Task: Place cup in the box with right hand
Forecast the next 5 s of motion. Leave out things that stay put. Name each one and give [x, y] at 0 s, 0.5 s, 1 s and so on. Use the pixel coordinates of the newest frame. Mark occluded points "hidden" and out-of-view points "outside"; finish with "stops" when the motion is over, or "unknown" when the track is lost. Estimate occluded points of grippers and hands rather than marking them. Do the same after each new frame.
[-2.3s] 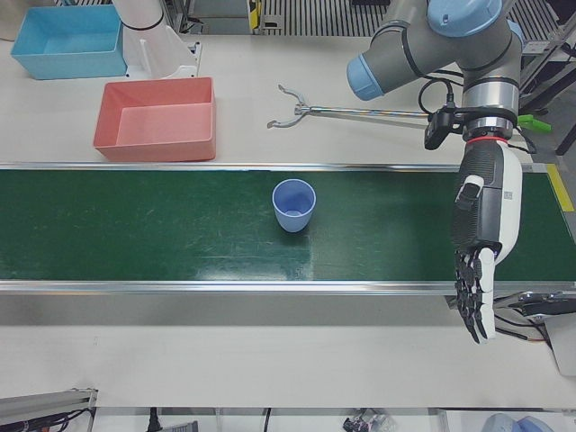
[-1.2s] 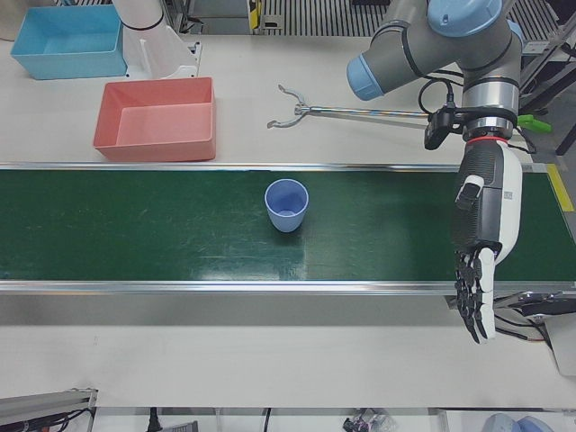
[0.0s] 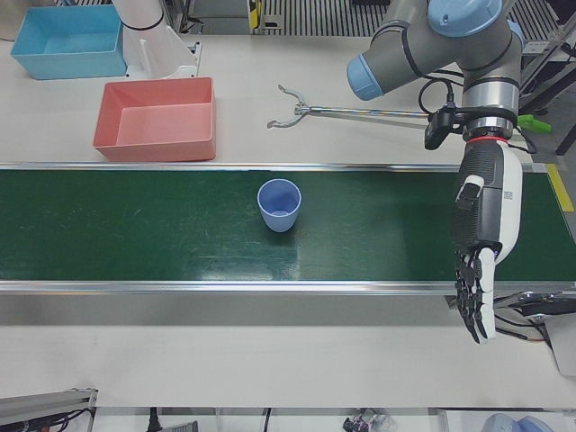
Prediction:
blue plastic cup: [279, 205] [276, 205] [273, 205] [270, 205] [267, 205] [264, 205] [261, 205] [258, 205] [255, 205] [252, 205] [248, 205]

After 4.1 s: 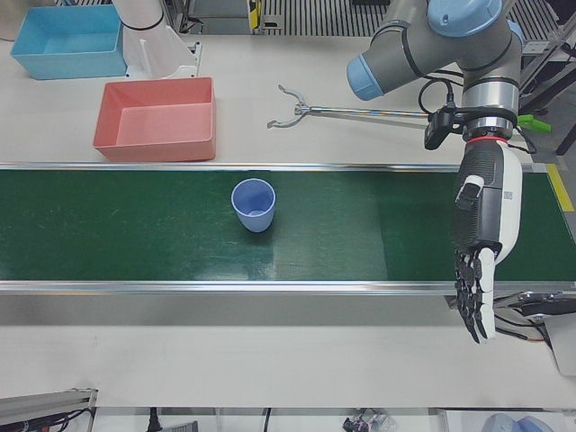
blue plastic cup: [254, 205] [251, 205] [248, 205] [245, 205] [242, 205] [238, 205] [235, 205] [232, 205] [229, 204] [226, 204] [223, 204]

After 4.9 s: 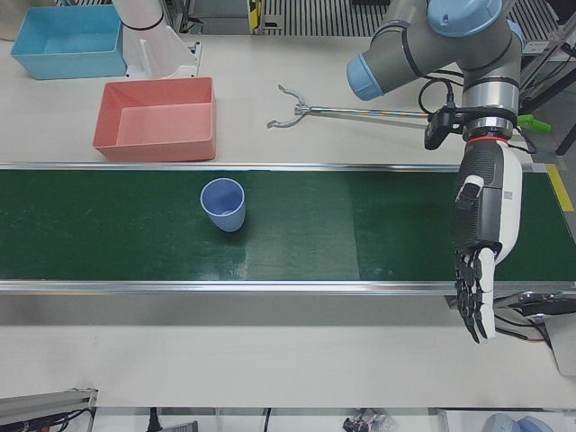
blue plastic cup: [223, 204] [220, 204] [218, 204] [215, 204] [212, 204] [209, 204] [206, 204] [203, 204] [199, 204] [197, 204] [194, 204]

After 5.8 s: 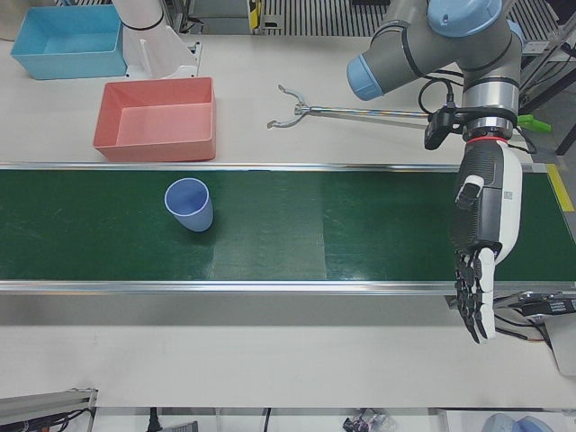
blue plastic cup: [189, 204] [186, 204] [183, 204] [180, 204] [177, 204] [174, 204] [171, 204] [168, 204] [165, 204] [162, 204] [159, 204]

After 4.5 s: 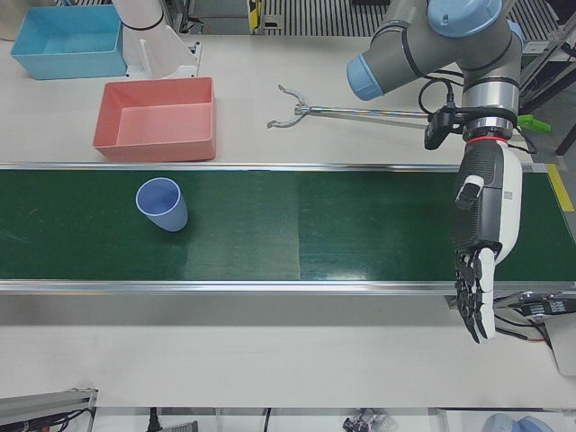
blue plastic cup: [162, 204] [159, 204] [156, 204] [152, 204] [149, 204] [147, 204] [144, 204] [141, 204] [138, 204] [134, 204] [132, 204]

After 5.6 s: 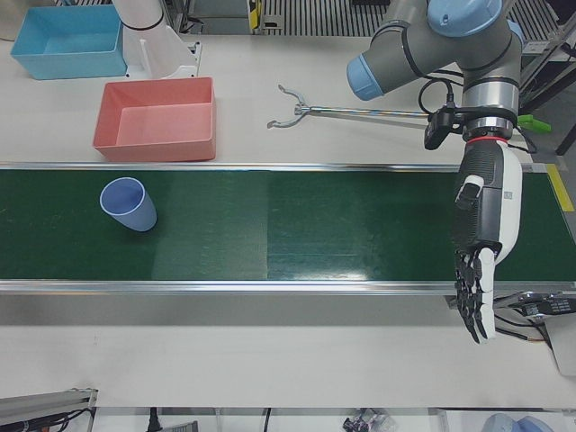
blue plastic cup: [128, 204] [125, 204] [122, 204] [119, 204] [117, 204] [113, 204] [110, 203] [107, 203] [104, 203] [101, 203] [98, 203]

